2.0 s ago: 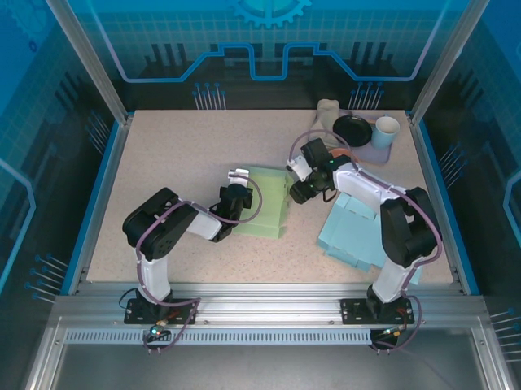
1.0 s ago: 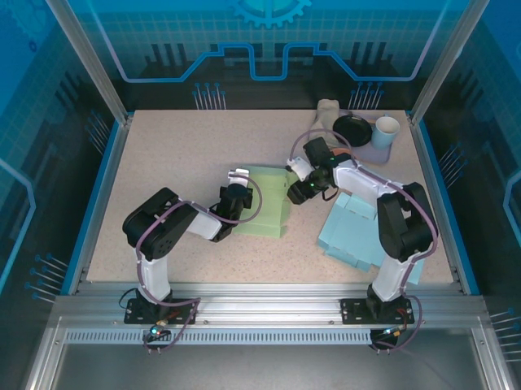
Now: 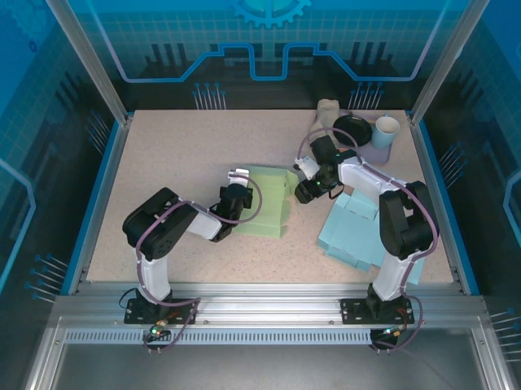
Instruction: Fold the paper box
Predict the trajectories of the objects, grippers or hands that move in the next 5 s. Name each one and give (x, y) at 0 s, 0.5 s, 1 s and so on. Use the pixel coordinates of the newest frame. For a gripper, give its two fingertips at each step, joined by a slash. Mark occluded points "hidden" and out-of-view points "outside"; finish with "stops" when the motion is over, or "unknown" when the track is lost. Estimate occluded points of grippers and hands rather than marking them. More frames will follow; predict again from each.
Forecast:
robot's right gripper: (300, 198)/(311, 191) (296, 194)/(307, 188) (292, 191)/(304, 184) (287, 191)/(299, 184) (282, 192)/(292, 185) (277, 195)/(287, 188) (276, 190)/(285, 183) (275, 186)/(285, 181) (269, 196)/(279, 188) (270, 196)/(279, 187) (286, 189)/(298, 181)

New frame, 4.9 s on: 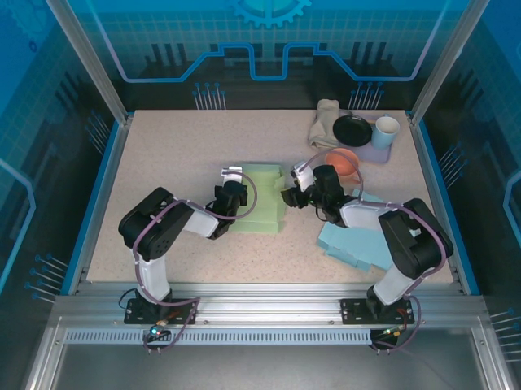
green paper box: (257, 198) (258, 198) (258, 198) (259, 198) (260, 197) (263, 196) (265, 196) (263, 189) (266, 172) (247, 196) (243, 202)
robot's left gripper: (234, 181)/(235, 181) (234, 181)/(235, 181) (234, 180)/(235, 181) (234, 180)/(235, 181) (235, 181)/(236, 181) (237, 180)/(238, 180) (240, 180)/(241, 180) (240, 176)/(241, 176) (250, 132)/(252, 133) (265, 165)/(266, 167) (262, 182)/(261, 183)
robot's right gripper: (284, 190)/(295, 183) (282, 184)/(294, 177) (277, 183)/(287, 176) (272, 185)/(281, 180) (277, 181)/(287, 178) (283, 180)/(290, 178) (286, 179)/(292, 179) (284, 184)/(300, 183) (320, 190)/(343, 187) (325, 207)/(355, 198) (330, 207)/(360, 200)

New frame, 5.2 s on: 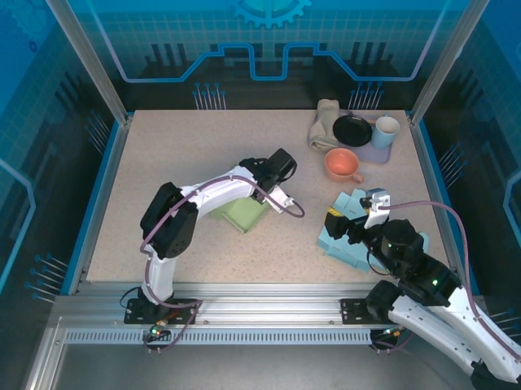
green paper box: (243, 203) (252, 190) (254, 188) (254, 189) (255, 191) (255, 190) (256, 192) (258, 195) (257, 196) (256, 197) (280, 184)
robot's left gripper: (264, 187)/(263, 188) (272, 191)/(271, 192) (274, 187)/(270, 191) (277, 182)/(271, 190) (280, 172)/(275, 182) (263, 158)/(270, 167) (223, 185)/(238, 187) (219, 187)/(235, 187) (206, 199)/(222, 196) stops
robot's right gripper: (330, 208)/(360, 200) (330, 209)/(360, 201) (330, 209)/(360, 201) (330, 208)/(360, 201) (330, 209)/(360, 201) (323, 208)/(353, 201) (318, 208)/(348, 201) (316, 209)/(345, 202) (274, 187)/(302, 176) (262, 181)/(286, 168) (291, 183)/(314, 185)

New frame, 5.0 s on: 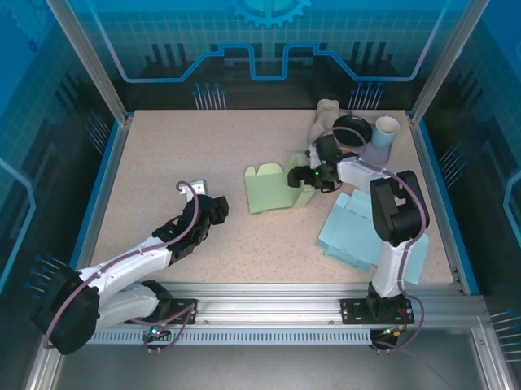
green paper box: (280, 184) (284, 181) (284, 180) (285, 179) (286, 178) (286, 178) (286, 184) (282, 192) (274, 196) stops
robot's left gripper: (205, 202)/(220, 199) (214, 204)/(230, 201) (235, 201)/(252, 197) (242, 196)/(255, 190) (257, 189)/(259, 188) (255, 178)/(255, 178) (250, 178)/(251, 179) (260, 174)/(260, 174) (256, 179)/(256, 179) stops
robot's right gripper: (291, 183)/(314, 184) (296, 175)/(310, 185) (294, 174)/(306, 185) (294, 174)/(306, 184) (294, 174)/(306, 184) (296, 172)/(312, 183) (303, 172)/(324, 179) (303, 162)/(322, 155) (303, 172)/(316, 158) (302, 179)/(311, 165) (309, 178)/(320, 166)

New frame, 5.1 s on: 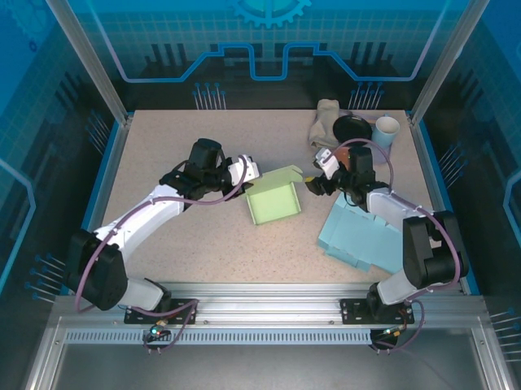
robot's left gripper: (254, 179)/(254, 179) (255, 181)/(255, 181) (258, 186)/(258, 187) (257, 194)/(257, 194) (257, 195)/(257, 195) (257, 187)/(258, 187) (214, 139)/(235, 147) (210, 165)/(227, 151) (240, 172)/(254, 157) (249, 176)/(261, 164) (252, 183)/(262, 175)
robot's right gripper: (306, 179)/(317, 166) (300, 182)/(310, 169) (298, 184)/(307, 169) (295, 192)/(302, 175) (289, 200)/(292, 187) (291, 192)/(292, 189) (290, 189)/(291, 188) (291, 188)/(291, 188) (291, 189)/(291, 188) (291, 188)/(291, 187) (290, 196)/(292, 190)

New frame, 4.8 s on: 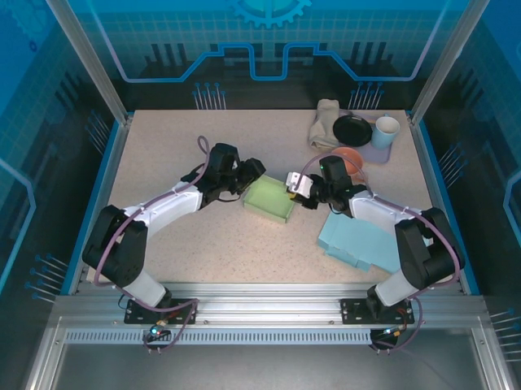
green paper box: (269, 198) (267, 183) (264, 184) (260, 186) (262, 187) (262, 189) (260, 193) (260, 194) (262, 195) stops
robot's left gripper: (252, 180)/(263, 171) (249, 189)/(258, 181) (242, 191)/(253, 183) (239, 195)/(251, 185) (237, 199)/(253, 187) (229, 209)/(247, 197) (232, 204)/(249, 192) (234, 207)/(251, 195) (235, 211)/(251, 198) (237, 213)/(253, 199) (228, 209)/(247, 193)
robot's right gripper: (290, 194)/(291, 189) (290, 201)/(292, 191) (288, 193)/(293, 179) (276, 168)/(288, 160) (273, 175)/(285, 168) (274, 176)/(286, 169) (270, 181)/(282, 178) (269, 184)/(282, 183) (268, 185)/(281, 184) stops

